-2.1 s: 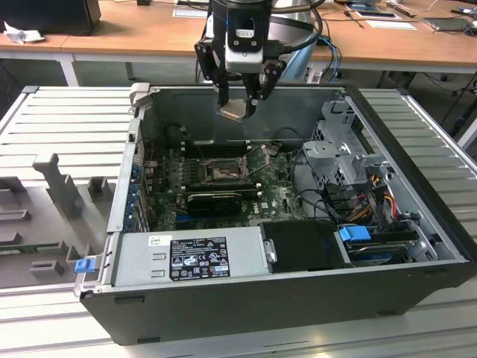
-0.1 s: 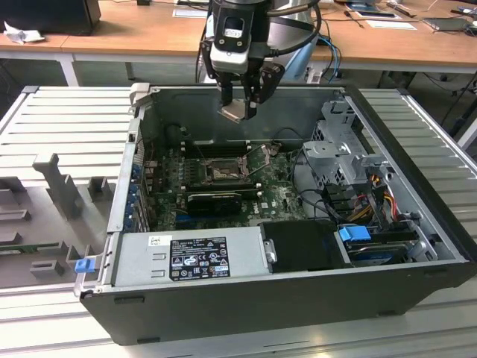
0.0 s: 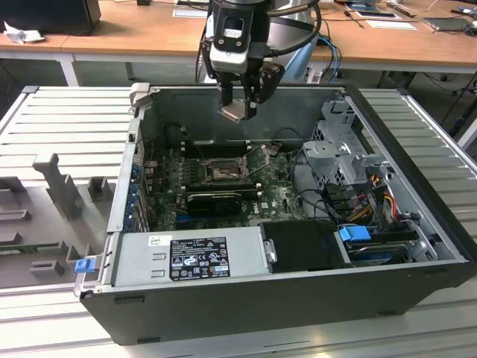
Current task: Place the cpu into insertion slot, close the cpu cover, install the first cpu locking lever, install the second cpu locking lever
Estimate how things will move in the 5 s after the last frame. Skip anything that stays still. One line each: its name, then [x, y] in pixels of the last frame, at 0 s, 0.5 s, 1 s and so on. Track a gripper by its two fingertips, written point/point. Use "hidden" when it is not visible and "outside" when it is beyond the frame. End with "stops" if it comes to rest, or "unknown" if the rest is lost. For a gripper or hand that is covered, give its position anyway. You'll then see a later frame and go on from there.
silver square CPU: [236, 111] [236, 111] [237, 111] [238, 112] [238, 114] [238, 116] [238, 119] [238, 120] [238, 121] stops
gripper: [249, 118]/[229, 107] [249, 118]/[229, 107] [249, 119]/[230, 107] [248, 120]/[232, 107] [248, 123]/[234, 109] [247, 125]/[234, 111] [246, 128]/[234, 113] [245, 130]/[235, 115] [244, 131]/[235, 116] stops

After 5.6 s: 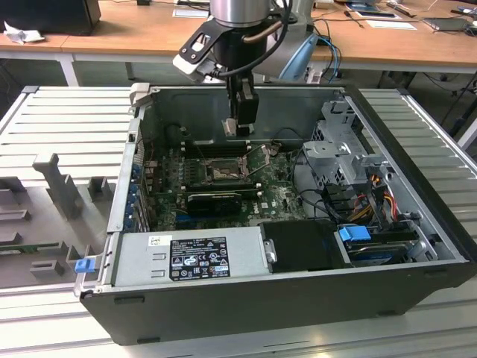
silver square CPU: [238, 127] [237, 130] [237, 133] [237, 136] [236, 139] [236, 141] [236, 143] [236, 144] [236, 146] stops
gripper: [242, 137]/[237, 121] [241, 140]/[237, 124] [241, 142]/[236, 126] [241, 145]/[236, 129] [240, 149]/[236, 133] [240, 151]/[235, 135] [239, 153]/[235, 137] [239, 155]/[235, 139] [239, 156]/[235, 140] stops

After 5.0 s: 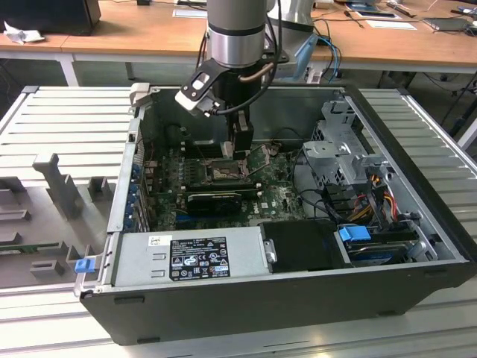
silver square CPU: [236, 149] [236, 153] [234, 156] [232, 158] [231, 159] [230, 162] [228, 165] stops
gripper: [239, 159]/[235, 144] [238, 164]/[235, 149] [236, 167]/[234, 151] [233, 167]/[231, 152] [233, 169]/[231, 153] [229, 172]/[228, 156] [229, 175]/[227, 160] stops

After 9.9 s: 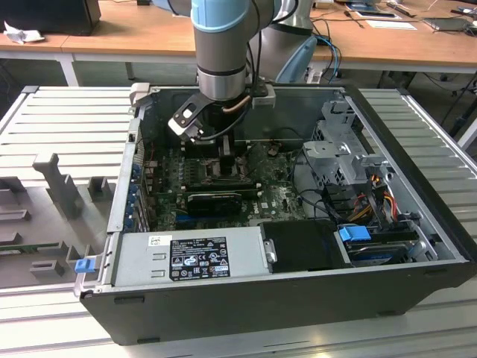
gripper: [226, 175]/[225, 165] [226, 169]/[226, 169] [226, 168]/[226, 168] [226, 167]/[226, 167] [228, 166]/[227, 166] [233, 166]/[233, 166] [233, 164]/[233, 164] [233, 163]/[233, 162] [233, 160]/[233, 160] stops

